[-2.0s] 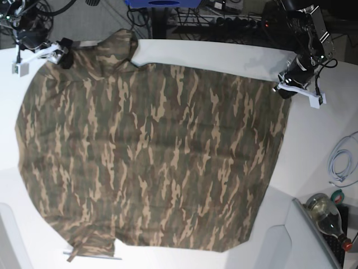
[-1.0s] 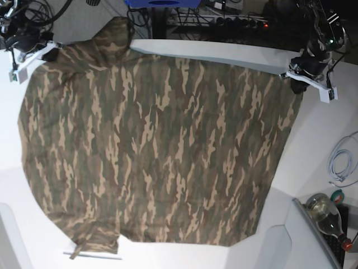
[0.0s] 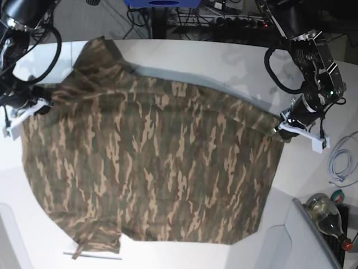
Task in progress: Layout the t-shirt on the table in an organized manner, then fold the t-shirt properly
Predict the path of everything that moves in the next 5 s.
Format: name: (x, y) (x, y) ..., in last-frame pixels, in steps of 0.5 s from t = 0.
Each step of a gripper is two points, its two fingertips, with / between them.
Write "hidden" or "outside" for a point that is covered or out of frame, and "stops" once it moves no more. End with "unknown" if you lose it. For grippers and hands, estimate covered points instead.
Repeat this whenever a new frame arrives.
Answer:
camouflage t-shirt: (143, 156) (141, 165) (139, 171) (139, 172) (139, 173) (139, 175) stops
robot's left gripper: (285, 136)/(285, 137) (273, 156)/(272, 157) (271, 163)/(271, 163) (274, 162)/(273, 162) (276, 165)/(275, 166) (267, 171)/(266, 171) (276, 173)/(275, 174) (266, 169)/(266, 170) (288, 175)/(264, 192) (320, 121)/(297, 137) (318, 113)/(297, 127)
robot's right gripper: (46, 113)/(45, 113) (44, 136)/(44, 135) (36, 149)/(36, 149) (44, 159)/(44, 159) (41, 160)/(41, 159) (41, 160)/(40, 160) (37, 157)/(36, 157) (36, 159)/(35, 157) (44, 153)/(28, 141) (69, 119)/(52, 109) (78, 116)/(77, 116)

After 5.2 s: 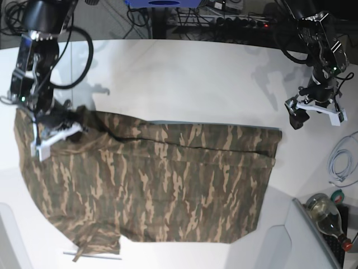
camouflage t-shirt: (139, 178) (140, 179) (140, 178) (140, 178) (140, 178) (139, 178) (139, 174) (141, 175) (144, 173) (143, 151) (142, 132)
robot's left gripper: (318, 113)/(296, 127) (317, 113)/(295, 127) (301, 109)/(280, 121) (289, 132)/(269, 146) (276, 136)/(265, 143) (270, 138)/(269, 138) (277, 153)/(276, 153) (277, 121)/(276, 121) (285, 150)/(284, 150) (280, 103)/(279, 103) (287, 85)/(286, 85)
robot's right gripper: (75, 142)/(74, 142) (70, 191)/(69, 191) (52, 191)/(32, 179) (41, 152)/(21, 141) (23, 122)/(10, 101) (37, 131)/(29, 114) (18, 136)/(17, 135) (19, 118)/(19, 118) (9, 142)/(9, 142) (19, 96)/(18, 96) (23, 82)/(22, 82)

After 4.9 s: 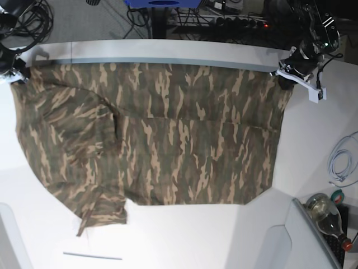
camouflage t-shirt: (142, 135) (144, 127) (148, 125) (149, 124) (149, 124) (148, 124) (148, 124) (152, 122) stops
robot's left gripper: (286, 87)/(286, 87) (285, 77)/(284, 77) (290, 70)/(284, 73) (332, 63)/(318, 75) (316, 116)/(315, 116) (316, 110)/(316, 110) (317, 109)/(316, 109) stops
robot's right gripper: (22, 83)/(22, 83) (23, 75)/(23, 74) (27, 81)/(17, 72) (1, 104)/outside (26, 168)/(16, 159) (33, 160)/(21, 153) (30, 164)/(29, 164) (34, 135)/(34, 135) (39, 143)/(23, 135) (61, 160)/(47, 152) (53, 156)/(52, 156)

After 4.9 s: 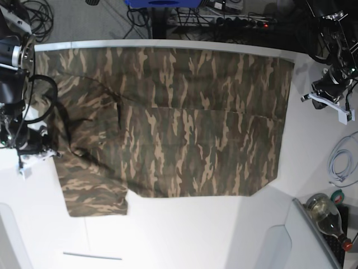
camouflage t-shirt: (153, 122) (153, 122) (153, 121) (153, 121) (153, 121) (153, 121) (154, 121) (156, 120) (158, 118) (157, 114) (157, 114)
robot's left gripper: (317, 107)/(317, 107) (313, 124)/(313, 124) (303, 146)/(283, 153) (283, 149)/(283, 149) (290, 162)/(290, 162) (291, 156)/(274, 160) (280, 159)/(264, 165) (274, 160)/(273, 160) (283, 149)/(283, 149) (278, 121)/(277, 121) (320, 113)/(295, 120)
robot's right gripper: (53, 156)/(52, 155) (50, 171)/(49, 171) (58, 168)/(58, 168) (58, 167)/(57, 167) (59, 166)/(58, 165) (59, 166)/(58, 166) (59, 161)/(58, 161) (60, 158)/(59, 157) (60, 156)/(60, 156) stops

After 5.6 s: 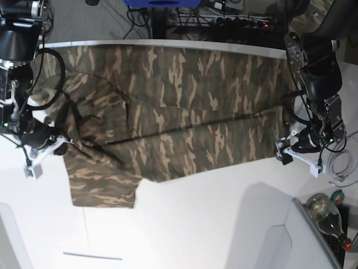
camouflage t-shirt: (157, 114) (157, 114) (157, 117) (158, 124) (159, 130) (158, 131) (157, 116) (155, 109) (153, 104) (152, 98) (150, 93)
robot's left gripper: (302, 146)/(279, 156) (293, 147)/(283, 152) (272, 169)/(271, 169) (280, 200)/(279, 200) (284, 206)/(283, 206) (283, 183)/(282, 183) (298, 164)/(298, 164) (296, 149)/(296, 149) (296, 131)/(295, 131) (296, 125)/(295, 125) (295, 114)/(294, 114)
robot's right gripper: (62, 155)/(62, 155) (62, 156)/(62, 156) (60, 170)/(59, 170) (53, 188)/(52, 188) (55, 208)/(54, 208) (48, 182)/(48, 182) (49, 166)/(49, 166) (38, 151)/(38, 151) (33, 123)/(33, 123) (38, 110)/(38, 110) (37, 102)/(37, 102)

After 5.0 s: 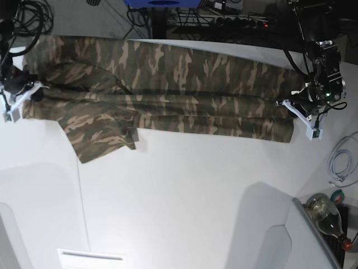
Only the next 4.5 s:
robot's left gripper: (295, 114)/(294, 114) (292, 117)/(291, 118) (335, 122)/(306, 128) (343, 101)/(341, 102) (341, 90)/(341, 90) (343, 93)/(343, 93) (343, 95)/(343, 95) (338, 104)/(338, 104) (333, 102)/(333, 102) (334, 102)/(334, 102)
robot's right gripper: (37, 102)/(37, 102) (41, 102)/(33, 101) (26, 131)/(9, 126) (69, 160)/(50, 157) (84, 158)/(75, 157) (75, 152)/(74, 152) (77, 97)/(76, 97) (80, 58)/(80, 58) (72, 93)/(72, 93) (56, 90)/(55, 90)

